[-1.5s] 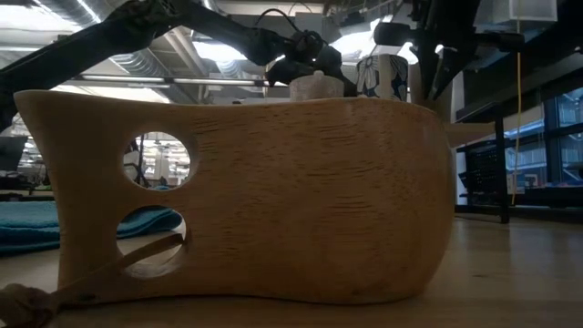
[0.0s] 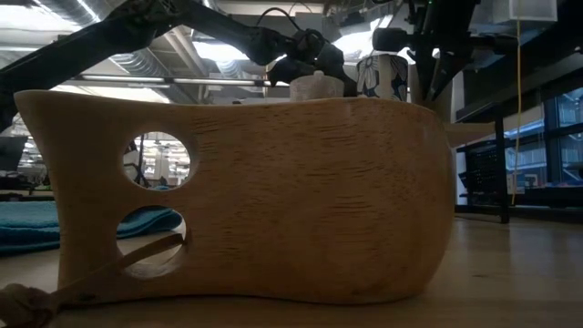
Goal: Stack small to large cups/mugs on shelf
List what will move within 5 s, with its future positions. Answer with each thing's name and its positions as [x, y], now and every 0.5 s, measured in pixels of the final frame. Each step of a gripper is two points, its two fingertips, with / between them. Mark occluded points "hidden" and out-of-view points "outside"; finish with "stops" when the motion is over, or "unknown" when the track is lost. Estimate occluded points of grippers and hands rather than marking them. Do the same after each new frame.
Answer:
robot's left gripper: [367, 95]/[367, 91] [367, 95]/[367, 91] [367, 95]/[367, 91] [367, 95]/[367, 91] [367, 95]/[367, 91] [365, 101]/[365, 98] [365, 102]/[366, 98] [365, 103]/[365, 99] [368, 99]/[368, 95] [374, 92]/[374, 88] [379, 91]/[379, 87]
robot's right gripper: [422, 101]/[429, 101] [422, 101]/[428, 101] [420, 100]/[427, 101] [419, 99]/[426, 100] [420, 102]/[427, 102] [413, 102]/[420, 102] [413, 99]/[420, 100] [404, 73]/[411, 74] [398, 73]/[405, 75] [394, 72]/[401, 74] [393, 73]/[399, 75]

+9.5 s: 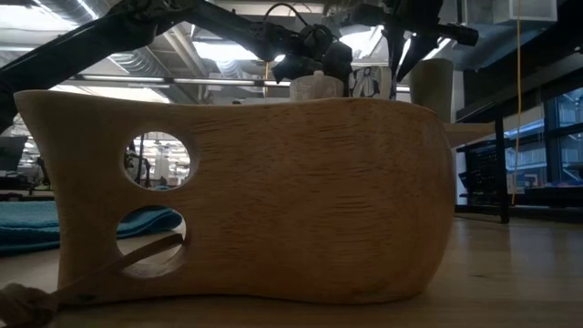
robot's left gripper: [376, 94]/[376, 91] [364, 102]/[364, 98] [363, 101]/[363, 97] [364, 104]/[364, 100] [355, 89]/[356, 86] [342, 64]/[343, 61] outside outside [297, 55]/[299, 52] [293, 34]/[295, 30] [278, 75]/[280, 72]
robot's right gripper: [390, 81]/[396, 82] [394, 82]/[400, 83] [397, 81]/[403, 82] [397, 81]/[403, 82] [397, 79]/[403, 80] [403, 73]/[409, 74] [402, 57]/[408, 59] [418, 19]/[424, 24] outside outside outside

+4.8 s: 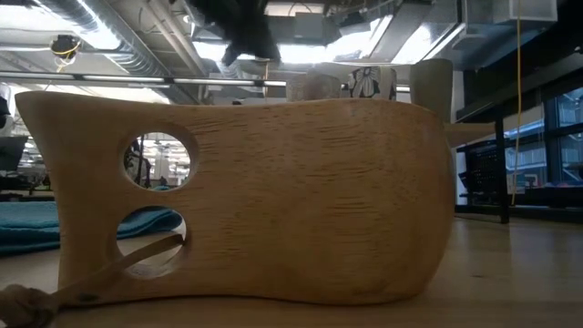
robot's left gripper: [282, 59]/[284, 56] [305, 38]/[307, 33] [344, 40]/[346, 35] [339, 74]/[341, 71] [346, 83]/[347, 80] [346, 82]/[347, 79] [298, 82]/[299, 80] [264, 102]/[266, 100] [276, 117]/[277, 115] [284, 115]/[286, 112] [289, 122]/[291, 120]
robot's right gripper: outside outside/[416, 4] [413, 6]/[419, 11] [422, 12]/[428, 16] [424, 15]/[430, 19] [427, 20]/[433, 24] [433, 25]/[439, 28] stops

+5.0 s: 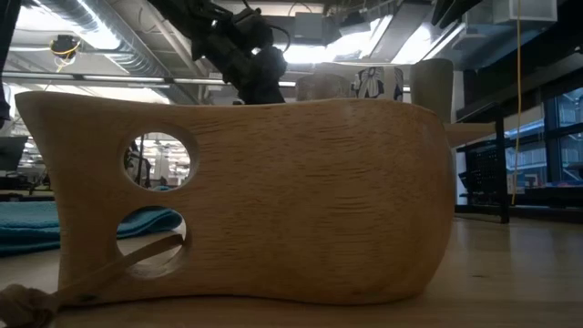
wooden cup with two-hole handle: [248, 198] [248, 198] [248, 198] [248, 198] [248, 198] [248, 198] [248, 198] [243, 198] [248, 199] [256, 200] [279, 200]
robot's left gripper: [290, 122]/[291, 119] [283, 102]/[284, 100] [226, 67]/[225, 63] [183, 53]/[181, 40] [132, 20]/outside outside [126, 68]/[124, 16] [102, 101]/[93, 54] [74, 112]/[55, 59] [224, 157]/[237, 138] [262, 126]/[274, 109]
robot's right gripper: [433, 26]/[439, 29] [434, 27]/[440, 30] [434, 21]/[441, 25] [432, 1]/[456, 18] outside/[475, 7] outside/[490, 20] outside/[504, 12] stops

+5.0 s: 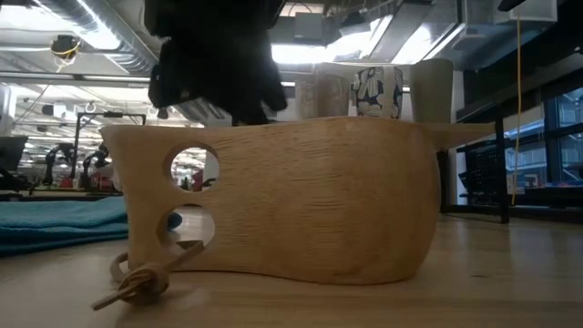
wooden cup with two-hole handle: [279, 200] [279, 200] [279, 200] [277, 199] [273, 193] [258, 173] [246, 158] [248, 162] [243, 185] [252, 195] [254, 197]
robot's left gripper: [262, 126]/[274, 109] [290, 116]/[299, 99] [303, 125]/[306, 111] [302, 146]/[305, 134] [297, 177]/[301, 166] [263, 192]/[265, 191] [246, 153]/[248, 153] [242, 156]/[248, 155] [239, 137]/[252, 134] [238, 123]/[247, 122] [266, 150]/[270, 150]
robot's right gripper: outside/[503, 10] outside/[502, 10] outside/[503, 10] outside/[505, 9] outside/[505, 10] outside/[506, 12] outside/[506, 12] outside/[512, 9] outside/[512, 10] outside/[513, 10] outside

